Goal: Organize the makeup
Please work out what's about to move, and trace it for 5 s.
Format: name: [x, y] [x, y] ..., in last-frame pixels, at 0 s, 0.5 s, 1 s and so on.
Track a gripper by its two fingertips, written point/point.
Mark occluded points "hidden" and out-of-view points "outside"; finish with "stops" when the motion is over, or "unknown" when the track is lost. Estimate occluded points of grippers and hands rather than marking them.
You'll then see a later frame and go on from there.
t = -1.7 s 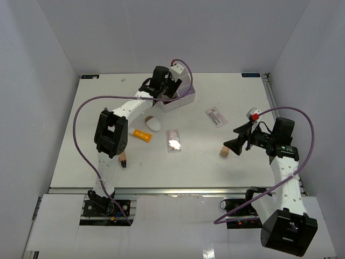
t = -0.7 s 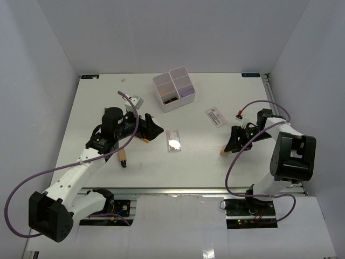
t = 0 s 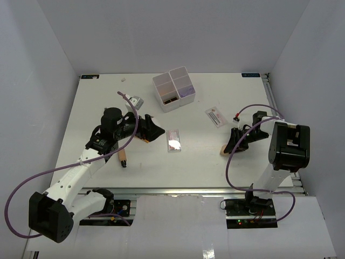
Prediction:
beige makeup sponge: [225, 151] [222, 142] [219, 143] [216, 144] [212, 144] [189, 125] hidden hidden hidden hidden [169, 90]
robot's left gripper: [153, 124]/[164, 130] [170, 136]/[177, 139] [209, 141]/[214, 146] [221, 143]/[223, 144] [219, 142]/[220, 143] [189, 118]/[191, 119] [171, 81]/[173, 81] [163, 84]/[165, 85] [159, 82]/[170, 86] [158, 81]/[170, 85] [140, 122]/[155, 126]
robot's right gripper: [224, 151]/[226, 152] [223, 143]/[224, 142] [219, 147]/[219, 146] [219, 149]/[219, 148] [219, 154]/[220, 144] [219, 154]/[223, 141] [221, 149]/[228, 137] [221, 148]/[229, 136] [222, 147]/[231, 136] [224, 147]/[232, 136] [225, 144]/[234, 134]

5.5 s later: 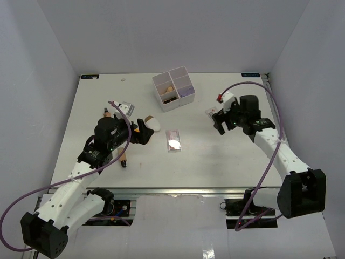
white oval bottle with tan cap: [153, 124] [153, 124] [153, 124] [153, 124] [153, 124] [153, 124] [153, 124] [156, 126] [179, 121] [188, 124] [192, 132]
robot's left gripper: [138, 126]/[153, 130] [131, 124]/[148, 127] [115, 121]/[134, 121] [113, 120]/[132, 120] [113, 120]/[132, 120] [113, 120]/[132, 120] [113, 120]/[132, 120] [121, 121]/[138, 123] [151, 124]/[161, 124] [180, 129]/[187, 128] [188, 131]/[194, 130]
robot's right gripper: [215, 126]/[227, 115] [173, 129]/[182, 117] [152, 123]/[162, 111] [149, 126]/[159, 115] [148, 127]/[158, 118] [149, 128]/[160, 120] [149, 128]/[160, 120] [154, 130]/[162, 123] [179, 123]/[184, 113] [190, 140]/[192, 127] [190, 142]/[193, 129]

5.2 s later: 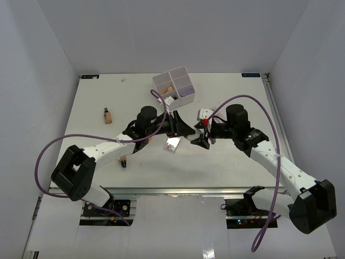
white oval bottle with tan cap: [193, 134] [192, 135] [184, 127] hidden hidden hidden hidden hidden [182, 87] stops
robot's left gripper: [191, 132]/[195, 132] [193, 133]/[195, 132] [182, 122]/[186, 122] [180, 85]/[184, 88] [178, 79]/[181, 83] [181, 75]/[183, 79] [182, 80]/[184, 84] [181, 75]/[187, 86] [167, 63]/[182, 74] [130, 115]/[146, 118] [109, 119]/[127, 120]
robot's right gripper: [190, 141]/[193, 128] [191, 143]/[196, 126] [202, 135]/[210, 120] [212, 135]/[220, 120] [214, 134]/[222, 119] [215, 134]/[223, 119] [215, 134]/[223, 119] [215, 134]/[224, 119] [215, 139]/[223, 124] [185, 148]/[189, 133] [142, 142]/[148, 128]

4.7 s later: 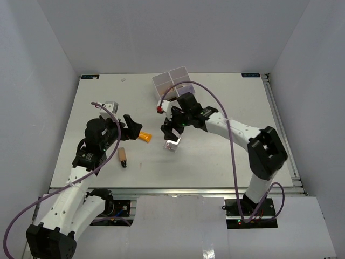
orange tube with white cap: [140, 135] [140, 135] [140, 134] [140, 133] [153, 131] [169, 128] [184, 125] [185, 125] [185, 120] [187, 88] [183, 80]
robot's left gripper: [125, 123]/[141, 125] [107, 119]/[125, 119] [107, 120]/[124, 120] [107, 120]/[125, 120] [125, 120]/[140, 123] [157, 122]/[164, 119] [175, 120]/[181, 116] [182, 121]/[184, 120] [181, 120]/[183, 119] [184, 80]/[187, 81] [181, 69]/[183, 71]
robot's right gripper: [164, 139]/[169, 124] [140, 140]/[145, 127] [141, 141]/[148, 127] [143, 137]/[146, 131] [160, 136]/[162, 131] [188, 131]/[191, 126] [191, 130]/[194, 125] [191, 133]/[194, 127] [191, 137]/[200, 121] [208, 147]/[215, 130] [211, 146]/[217, 129]

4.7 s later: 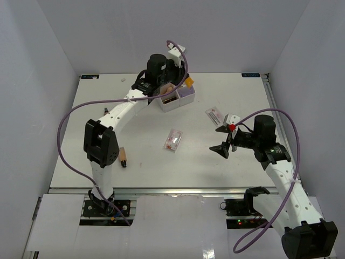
orange tube with white cap: [187, 80] [181, 80] [178, 81] stops
flat eyelash pack: [216, 117] [216, 117] [216, 117] [216, 117] [216, 117] [216, 117] [216, 117] [216, 116] [217, 115] [216, 117] [214, 125]
robot's left gripper: [185, 73]/[188, 74] [178, 72]/[180, 73] [176, 71]/[180, 74] [174, 69]/[183, 74] [155, 63]/[172, 70] [147, 121]/[161, 127] [145, 123]/[158, 131] [144, 122]/[157, 130] [144, 123]/[158, 130] [146, 124]/[159, 131] [159, 129]/[169, 133]
robot's right gripper: [209, 147]/[215, 130] [211, 146]/[218, 129] [212, 145]/[218, 129] [214, 144]/[221, 128] [217, 141]/[225, 128] [221, 126]/[233, 119] [216, 119]/[229, 112] [213, 122]/[225, 116] [212, 123]/[225, 117] [214, 123]/[224, 118] [215, 130]/[224, 123]

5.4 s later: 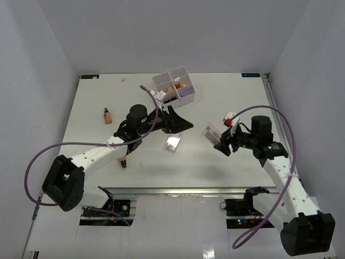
flat eyelash pack: [212, 135] [213, 135] [214, 136] [211, 136] [199, 133] hidden hidden hidden hidden hidden hidden
robot's left gripper: [185, 124]/[193, 125] [198, 123]/[207, 123] [204, 130]/[213, 130] [213, 131]/[214, 131] [199, 124]/[201, 125] [164, 71]/[166, 73] [162, 69]/[164, 71] [164, 68]/[165, 70] [163, 71]/[166, 76] [159, 68]/[168, 78] [152, 90]/[166, 95]

